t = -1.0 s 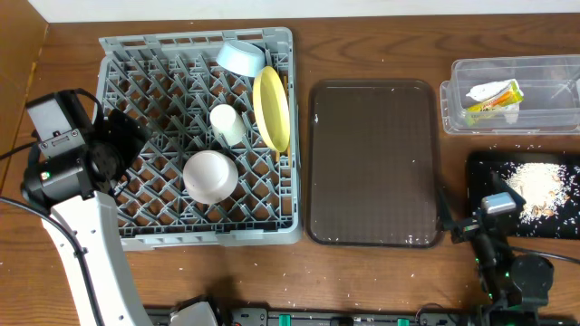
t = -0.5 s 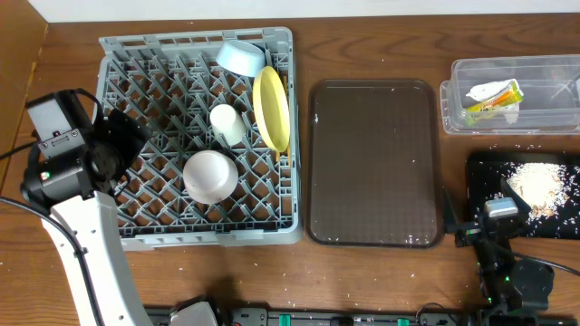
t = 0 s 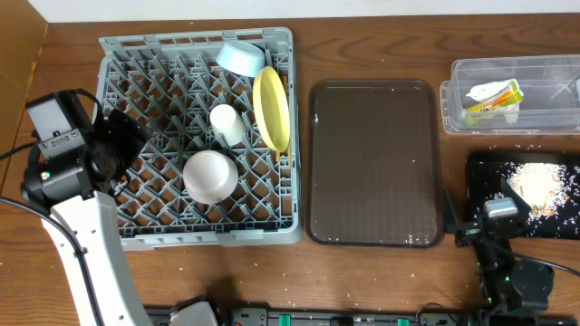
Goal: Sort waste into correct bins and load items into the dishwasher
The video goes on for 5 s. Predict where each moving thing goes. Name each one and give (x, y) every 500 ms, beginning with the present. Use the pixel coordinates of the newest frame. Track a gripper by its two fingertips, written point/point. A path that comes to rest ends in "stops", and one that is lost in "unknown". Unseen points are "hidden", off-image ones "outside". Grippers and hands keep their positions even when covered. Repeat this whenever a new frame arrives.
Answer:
left gripper: (118, 116)/(145, 138) (118, 116)/(145, 138) (120, 120)/(148, 142) (138, 143)/(174, 158) (162, 165)/(204, 169) (179, 174)/(227, 175) (187, 180)/(237, 178) (192, 185)/(241, 184) (197, 182)/(245, 185) stops

